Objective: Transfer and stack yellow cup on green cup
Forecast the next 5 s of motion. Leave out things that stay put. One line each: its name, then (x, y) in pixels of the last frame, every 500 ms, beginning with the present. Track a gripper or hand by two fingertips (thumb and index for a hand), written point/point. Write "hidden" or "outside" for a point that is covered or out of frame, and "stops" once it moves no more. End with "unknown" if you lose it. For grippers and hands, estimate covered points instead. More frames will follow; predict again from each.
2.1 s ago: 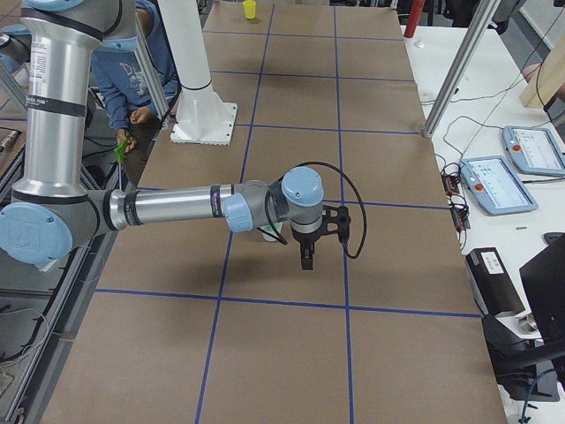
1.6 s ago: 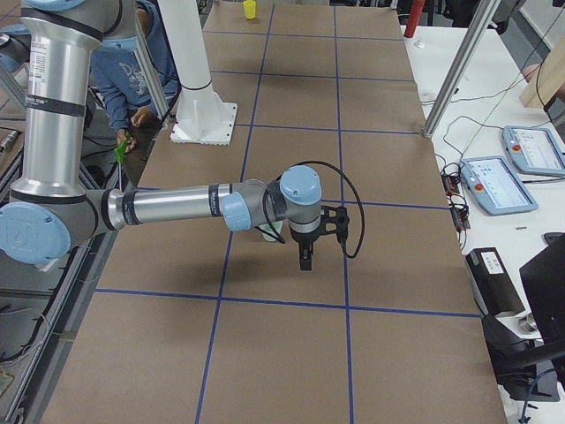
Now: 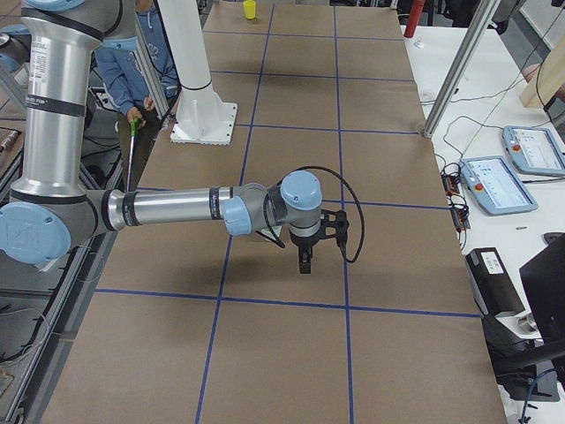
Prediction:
human hand on the right: (147, 103)/(147, 110) (148, 106)/(150, 112) (149, 108)/(151, 114) (150, 108)/(151, 114) (150, 108)/(152, 115) (150, 109)/(152, 115) (150, 109)/(152, 115) (150, 109)/(152, 115) (151, 109)/(153, 116) (155, 105)/(157, 111) (161, 99)/(162, 106)
robot's left gripper: outside outside outside/(301, 9) (291, 5)/(302, 14) (276, 7)/(289, 14) (259, 4)/(273, 7) (250, 10)/(264, 10) (244, 14)/(258, 14) (240, 14)/(253, 14) stops
robot's right gripper: (307, 239)/(307, 268) (307, 238)/(307, 267) (306, 236)/(306, 265) (303, 233)/(304, 261) (303, 229)/(304, 257) stops

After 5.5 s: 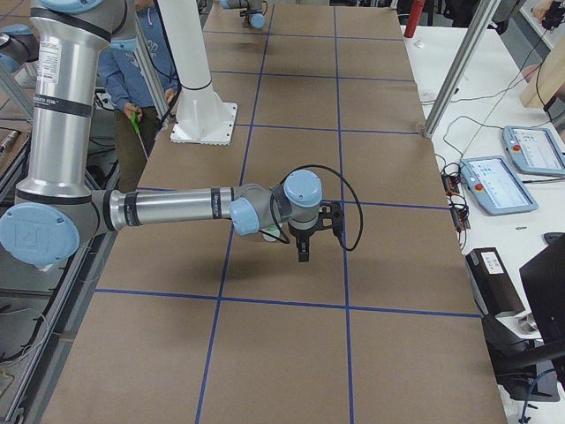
yellow cup: hidden hidden hidden hidden hidden (349, 28) (355, 47) (359, 63) hidden hidden hidden
robot's left gripper: (241, 11)/(251, 12) (241, 3)/(251, 6) outside/(255, 4) outside/(263, 1) (287, 4)/(296, 9) (327, 23)/(335, 30) (355, 51)/(358, 57) (351, 77)/(347, 83) (335, 95)/(327, 101) (320, 102)/(307, 107) (311, 107)/(297, 111)
robot's right gripper: (301, 228)/(303, 255) (302, 224)/(304, 251) (305, 220)/(305, 248) (306, 223)/(306, 250) (307, 218)/(308, 245) (313, 211)/(315, 239) (324, 199)/(328, 226) (335, 175)/(341, 201) (340, 137)/(343, 161) (326, 111)/(326, 133) (312, 99)/(311, 120)

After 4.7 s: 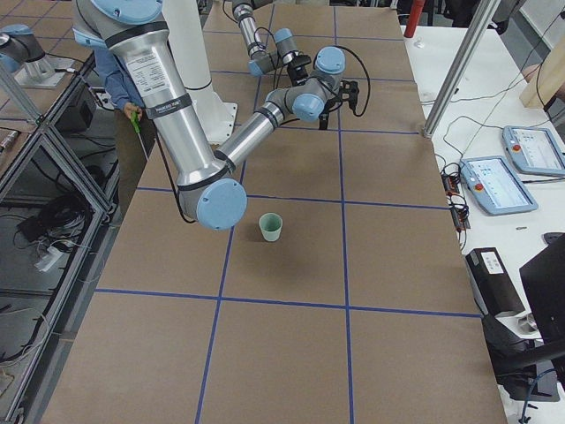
yellow cup: hidden hidden (298, 103) hidden hidden hidden hidden hidden (308, 131) (299, 162) (290, 193)
robot's left gripper: (316, 103)/(303, 108) (310, 107)/(296, 111) (306, 108)/(292, 112) (301, 108)/(287, 112) (300, 108)/(286, 111) (300, 108)/(285, 111) (299, 108)/(284, 111) (303, 103)/(284, 109) (304, 101)/(284, 106) (314, 95)/(294, 101) (320, 91)/(301, 98)
robot's right gripper: (322, 106)/(321, 127) (307, 98)/(306, 118) (299, 97)/(298, 117) (296, 98)/(296, 118) (293, 98)/(292, 118) (291, 104)/(290, 113) (291, 107)/(291, 109) (297, 109)/(297, 110) (307, 141)/(307, 142) (296, 184)/(295, 185) (283, 207)/(282, 208)

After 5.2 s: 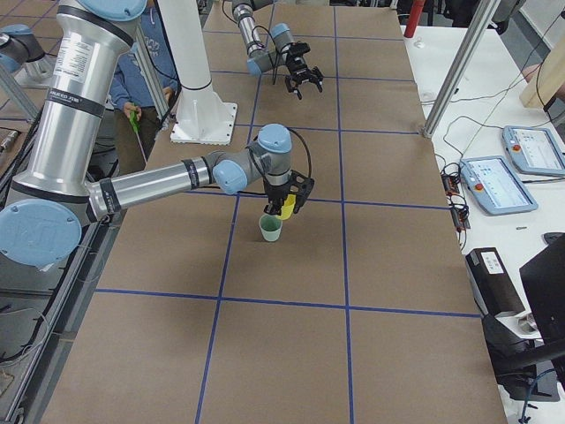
yellow cup: (286, 207) (282, 210) (279, 214) (275, 218) (274, 220) (273, 221) stops
robot's left gripper: (320, 91)/(301, 98) (320, 91)/(301, 98) (319, 92)/(300, 98) (319, 91)/(301, 98) (319, 91)/(300, 98) (319, 91)/(300, 98) (319, 91)/(300, 98) (325, 89)/(308, 97) (347, 78)/(334, 89) (358, 55)/(351, 68) (357, 19)/(356, 30)
robot's right gripper: (279, 212)/(278, 213) (274, 216)/(274, 217) (271, 219)/(270, 220) (267, 221)/(266, 222) (266, 222)/(265, 223) (267, 222)/(266, 223) (267, 221)/(264, 225) (274, 210)/(262, 229) (285, 203)/(273, 224) (296, 202)/(284, 222) (309, 199)/(299, 220)

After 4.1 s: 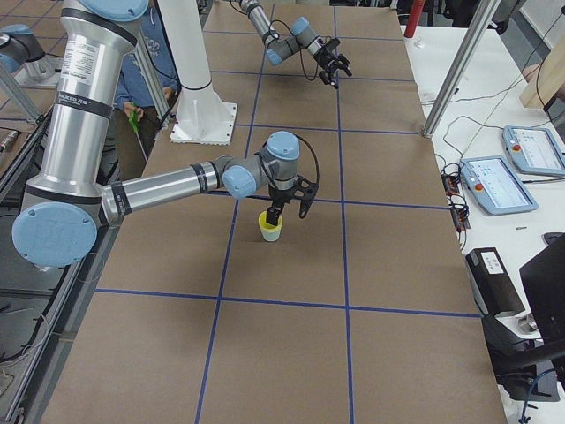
robot's left gripper: (350, 75)/(338, 87) (359, 49)/(353, 62) (355, 12)/(355, 22) outside/(342, 7) outside outside outside outside stops
robot's right gripper: (287, 202)/(275, 223) (298, 202)/(287, 223) (313, 200)/(303, 221) (327, 216)/(321, 240) (327, 232)/(323, 258) (328, 241)/(325, 270) (317, 239)/(314, 268) (315, 237)/(313, 265) stops

